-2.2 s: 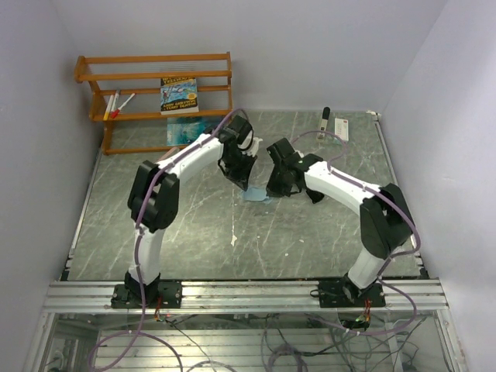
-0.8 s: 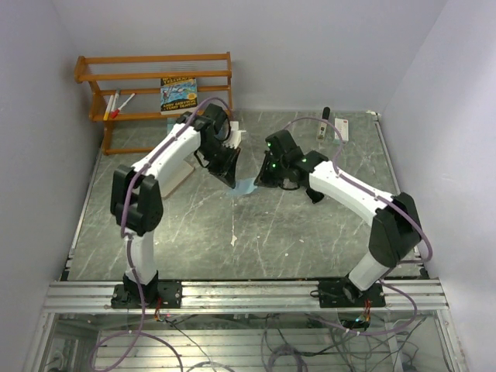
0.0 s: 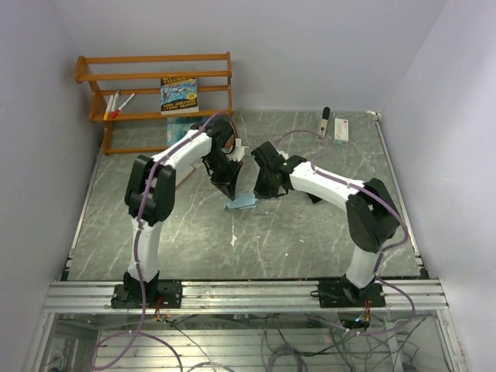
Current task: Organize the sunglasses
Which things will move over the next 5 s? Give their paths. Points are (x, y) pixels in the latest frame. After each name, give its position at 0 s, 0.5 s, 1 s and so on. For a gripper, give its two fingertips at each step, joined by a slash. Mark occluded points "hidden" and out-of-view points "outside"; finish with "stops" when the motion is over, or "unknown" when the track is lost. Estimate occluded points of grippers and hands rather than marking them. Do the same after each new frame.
light blue cleaning cloth: (242, 202) (237, 182) (235, 183) stops
robot's left gripper: (234, 198)/(234, 198) (233, 174)/(233, 174) (227, 179)/(227, 179) (225, 179)/(225, 179) (224, 181)/(224, 181) (218, 179)/(222, 180) (215, 171)/(227, 175) (216, 172)/(227, 176) stops
robot's right gripper: (257, 195)/(258, 196) (255, 177)/(256, 178) (251, 181)/(252, 182) (249, 187)/(250, 187) (249, 189)/(250, 189) (250, 189)/(255, 191) (255, 184)/(263, 187) (251, 182)/(257, 184) (251, 185)/(257, 186) stops

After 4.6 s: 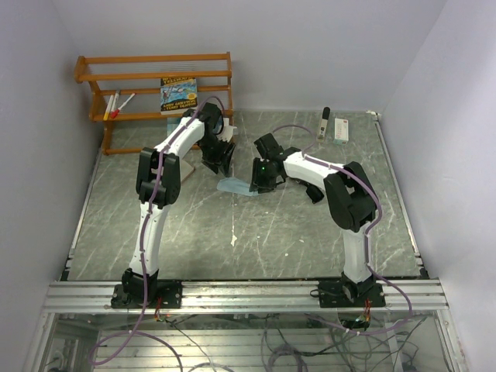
robot's right gripper: (251, 190)/(258, 191) (250, 187)/(257, 189) (251, 186)/(256, 188) (251, 184)/(257, 185) (250, 181)/(256, 183) (253, 179)/(254, 180) (255, 172)/(256, 172) (254, 167)/(260, 171) (257, 172)/(263, 175) (255, 177)/(261, 178) (256, 178)/(260, 179)

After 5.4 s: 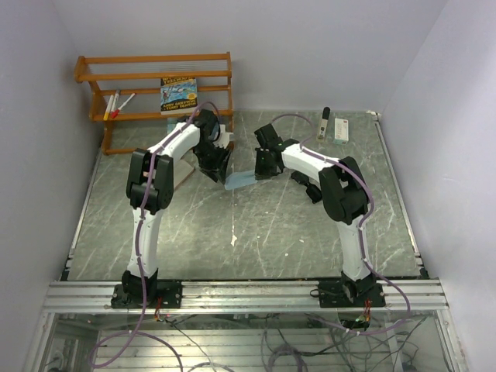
robot's left gripper: (219, 181)/(226, 183) (226, 183)/(235, 185) (220, 188)/(229, 190) (219, 185)/(228, 188) (226, 187)/(236, 189) (230, 188)/(230, 188) (232, 180)/(232, 180) (237, 171)/(237, 171) (235, 170)/(235, 170) (234, 170)/(234, 170) (233, 175)/(233, 175)
robot's right gripper: (257, 178)/(258, 179) (257, 179)/(257, 179) (256, 179)/(257, 179) (256, 179)/(257, 179) (256, 179)/(256, 180) (256, 179)/(256, 180) (255, 180)/(256, 180) (253, 168)/(254, 168) (261, 168)/(262, 168) (261, 168)/(262, 169) (261, 174)/(262, 175)

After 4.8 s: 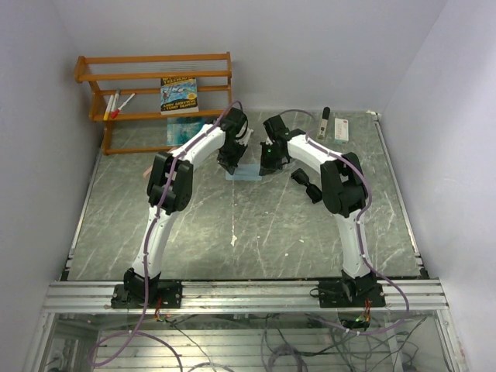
light blue cleaning cloth: (244, 172) (244, 173) (246, 174) (246, 174) (245, 174) (245, 174) (245, 174) (245, 174) (245, 174) (243, 175) (236, 182)
robot's left gripper: (233, 173)/(233, 173) (232, 177)/(232, 177) (231, 180)/(231, 180) (228, 180)/(234, 183) (225, 177)/(232, 181) (215, 163)/(225, 167) (218, 163)/(228, 166) (220, 169)/(231, 173) (223, 169)/(230, 172) (229, 172)/(229, 172) (223, 179)/(223, 179)
robot's right gripper: (261, 174)/(262, 174) (261, 174)/(262, 175) (261, 176)/(262, 176) (262, 177)/(266, 178) (258, 176)/(271, 178) (256, 170)/(267, 172) (254, 167)/(262, 168) (256, 167)/(258, 167) (256, 167)/(257, 167) (253, 166)/(254, 167) (239, 174)/(240, 174)

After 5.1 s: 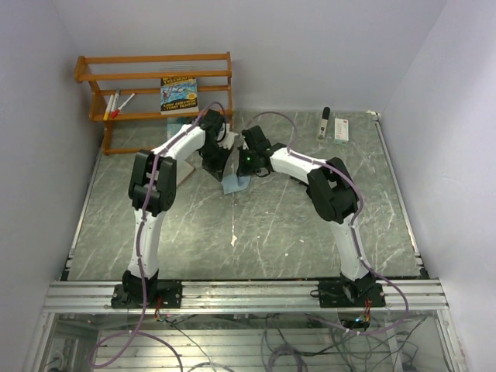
light blue cleaning cloth: (236, 183) (213, 186) (198, 182) (186, 181) (180, 182) (178, 182) (176, 180) (175, 179) stops
robot's left gripper: (221, 180)/(221, 180) (199, 184)/(199, 184) (181, 183)/(181, 183) (170, 186)/(170, 186) (160, 185)/(160, 185) (160, 185)/(160, 185) (160, 184)/(160, 184) (158, 182)/(158, 182) stops
robot's right gripper: (238, 175)/(238, 175) (216, 175)/(217, 174) (200, 173)/(201, 172) (189, 168)/(190, 167) (186, 167)/(187, 167) (182, 167)/(183, 167) (181, 165)/(181, 165) (180, 163)/(181, 163) (180, 163)/(181, 163) (181, 166)/(184, 166) (178, 168)/(189, 166)

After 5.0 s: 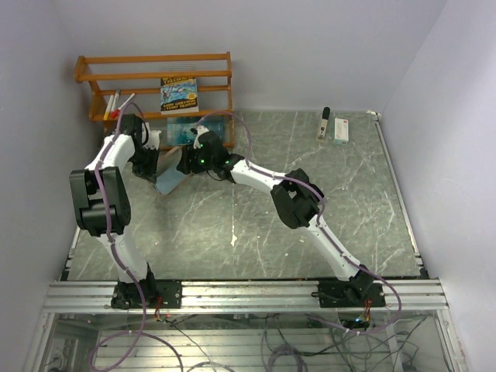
black sunglasses: (308, 186) hidden (308, 186) (308, 186) (308, 186) (308, 186) (309, 186) (294, 189) (239, 197) (218, 210) (218, 209)
robot's left gripper: (155, 181)/(155, 181) (154, 187)/(159, 187) (146, 171)/(155, 173) (157, 169)/(167, 172) (153, 189)/(164, 194) (153, 191)/(164, 196) (154, 191)/(164, 196) (154, 193)/(164, 197) (146, 183)/(156, 188) (130, 189)/(141, 193) (134, 191)/(144, 195)
robot's right gripper: (178, 168)/(189, 166) (182, 169)/(192, 166) (227, 148)/(234, 148) (296, 165)/(305, 166) (310, 171)/(320, 170) (305, 177)/(314, 176) (301, 183)/(310, 183) (302, 185)/(305, 185) (235, 188)/(238, 186) (212, 215)/(214, 212) (211, 211)/(215, 205)

